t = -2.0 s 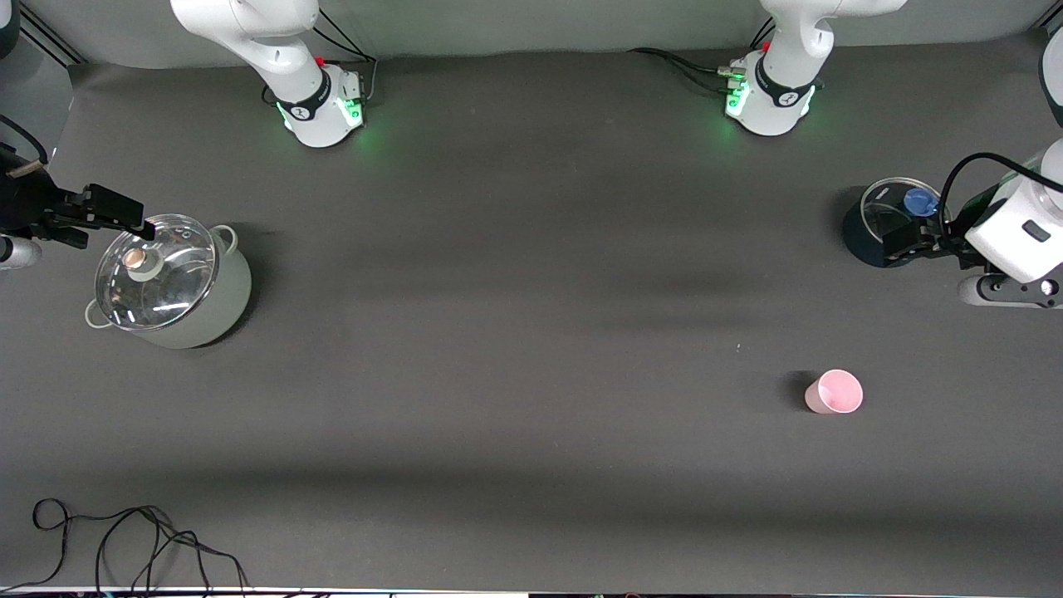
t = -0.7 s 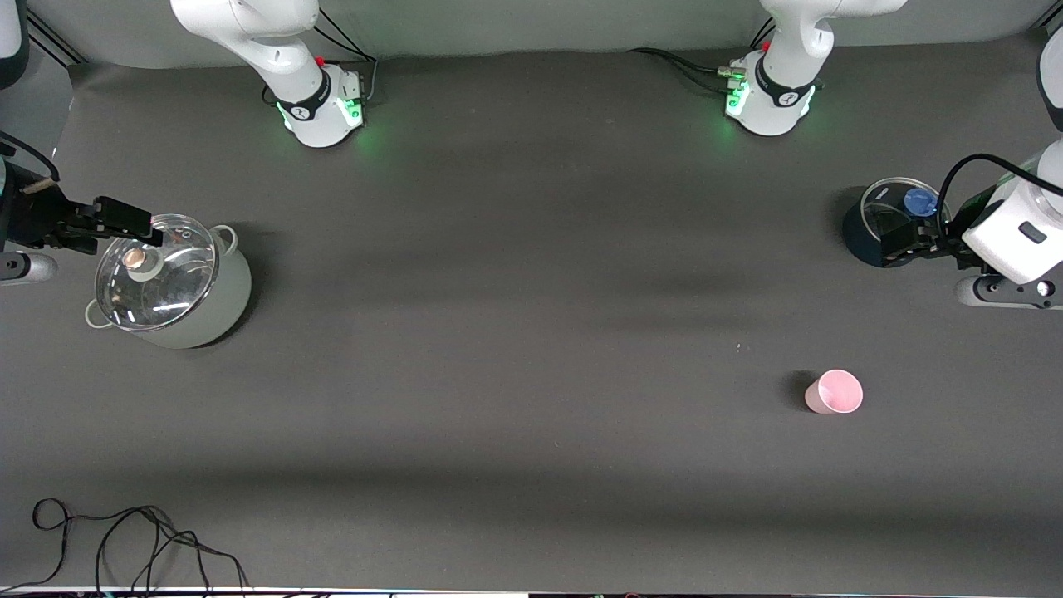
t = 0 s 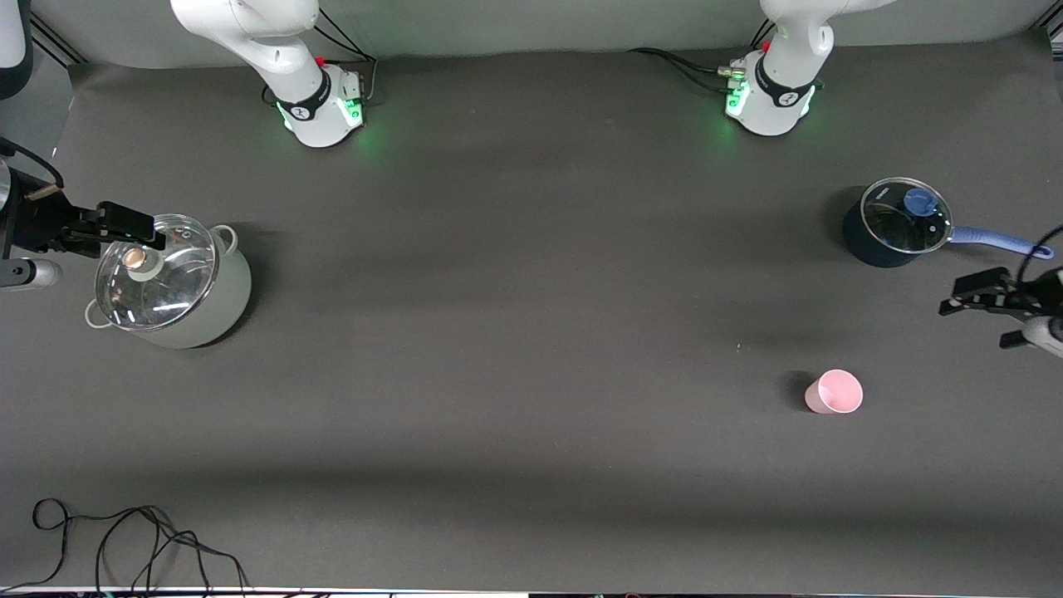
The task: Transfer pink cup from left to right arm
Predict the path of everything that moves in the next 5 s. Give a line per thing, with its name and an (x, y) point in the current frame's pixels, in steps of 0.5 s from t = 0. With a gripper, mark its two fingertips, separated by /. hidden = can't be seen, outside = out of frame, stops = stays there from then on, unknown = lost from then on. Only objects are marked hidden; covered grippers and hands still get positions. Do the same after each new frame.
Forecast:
pink cup: (834, 392) (834, 392) (834, 392) (834, 392) (834, 392) (834, 392) (834, 392) (834, 397) (828, 404) (778, 430) (664, 404)
robot's left gripper: (943, 311)/(999, 342) (960, 326)/(994, 370) (918, 344)/(940, 391) (876, 361)/(898, 406) (850, 368)/(873, 411) (825, 378)/(849, 420) (813, 382)/(838, 424) (809, 392)/(826, 421) (807, 396)/(824, 425) (756, 427)/(777, 459) (640, 396)/(664, 429)

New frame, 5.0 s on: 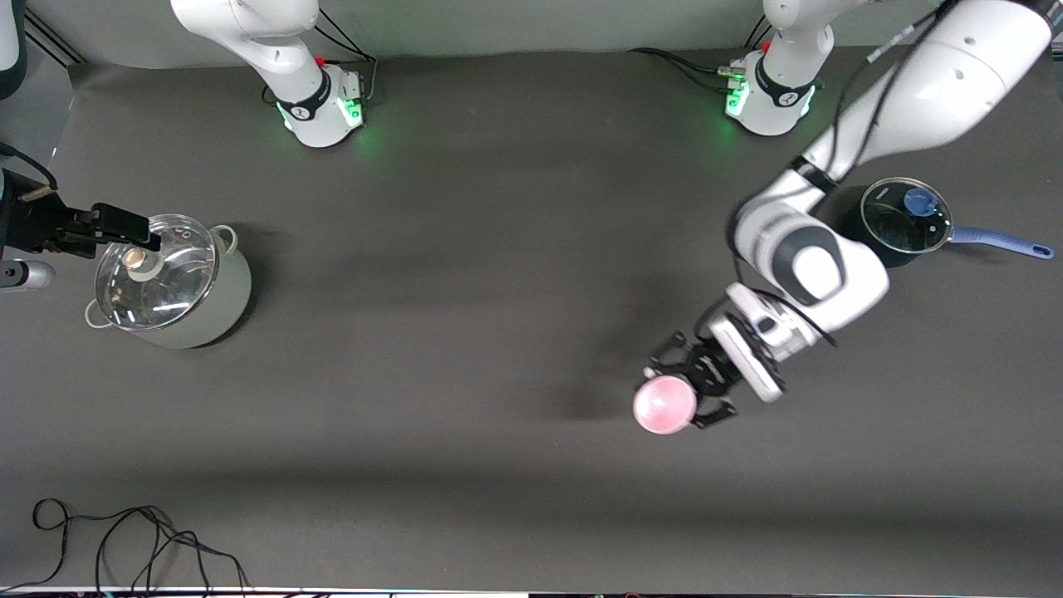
pink cup: (664, 404) (574, 326) (526, 271) (521, 265) (516, 262) (512, 261) (512, 261) (512, 261) (502, 254) (502, 258) (496, 265)
robot's left gripper: (640, 396)/(664, 429) (555, 324)/(580, 359) (511, 271)/(534, 308) (505, 265)/(529, 302) (502, 262)/(525, 298) (497, 260)/(521, 296) (498, 261)/(522, 298) (498, 261)/(522, 298) (489, 253)/(512, 290) (490, 257)/(513, 294) (496, 257)/(531, 308)
robot's right gripper: (97, 251)/(157, 245) (124, 240)/(175, 251) (213, 211)/(257, 241) (309, 195)/(342, 238) (408, 190)/(440, 237) (453, 191)/(486, 236) (460, 206)/(495, 248) (466, 218)/(497, 254) (484, 240)/(488, 245) (485, 245)/(487, 248) (480, 248)/(482, 250)

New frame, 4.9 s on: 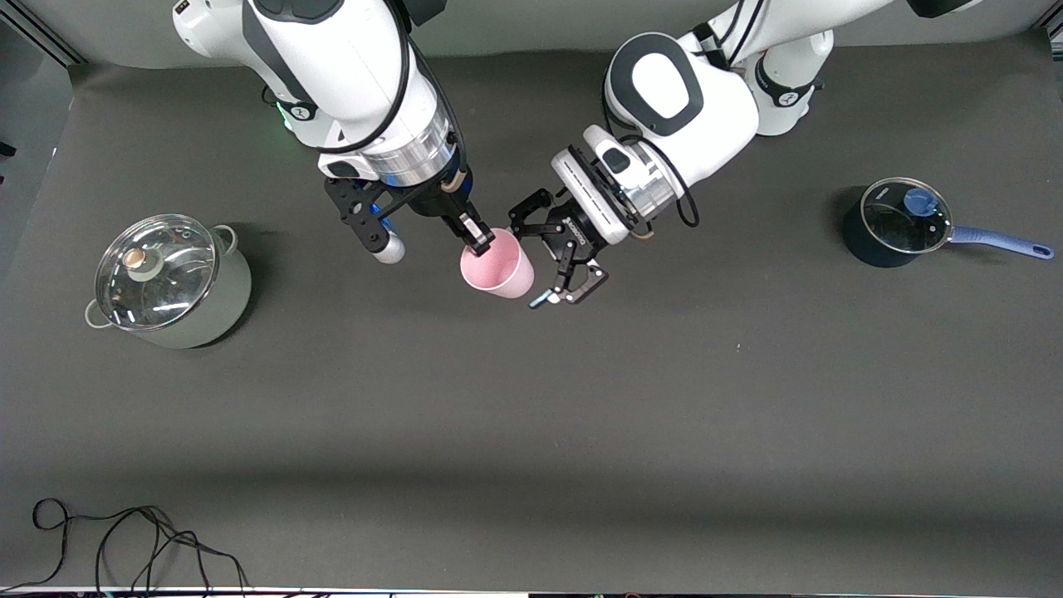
pink cup: (497, 264) (491, 271) (422, 293) (353, 315) (288, 336) (304, 341) (302, 343) (294, 340) stops
robot's left gripper: (495, 258)/(526, 305) (508, 271)/(546, 320) (550, 322)/(591, 367) (581, 349)/(619, 400) (603, 342)/(625, 401) (675, 330)/(696, 382) (768, 300)/(808, 337) (837, 322)/(899, 339) (862, 331)/(925, 325) (891, 317)/(958, 315) (903, 297)/(974, 298)
robot's right gripper: (480, 248)/(482, 250) (471, 257)/(472, 259) (387, 305)/(389, 307) (298, 326)/(301, 327) (267, 332)/(269, 332) (289, 339)/(291, 339) (286, 341)/(288, 341) (267, 342)/(270, 342) (257, 340)/(282, 343) (228, 332)/(269, 336) (179, 286)/(227, 288)

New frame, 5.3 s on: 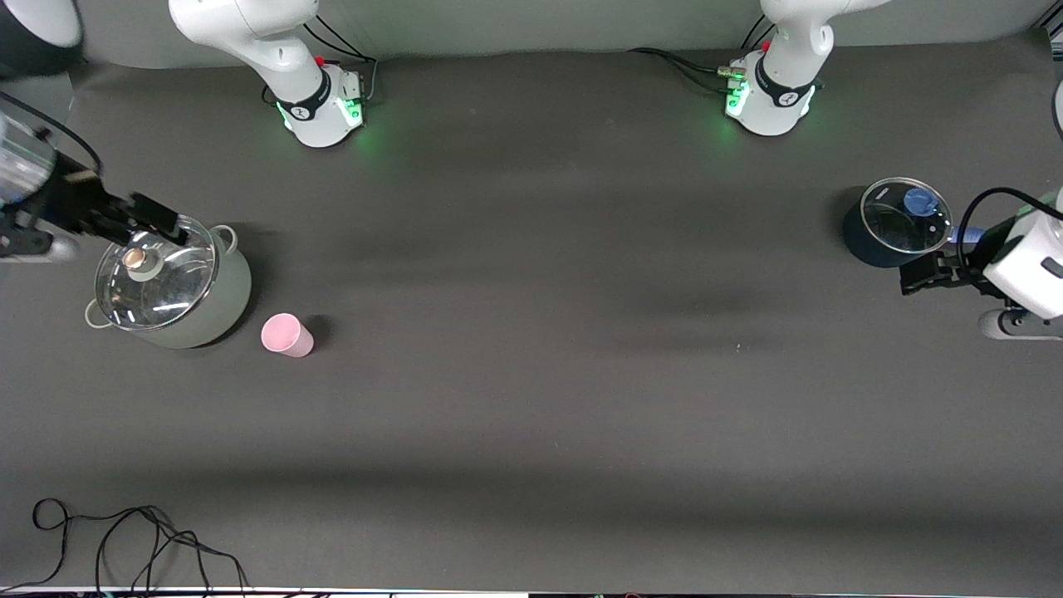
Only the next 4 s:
robot's left gripper: (906, 289)/(978, 289) (889, 271)/(960, 271) stops
robot's right gripper: (132, 242)/(185, 241) (93, 220)/(150, 223) (93, 222)/(150, 225) (89, 221)/(145, 225) (99, 221)/(157, 224) (77, 230)/(138, 234) (71, 240)/(136, 241) (76, 244)/(140, 245) (82, 242)/(146, 243)

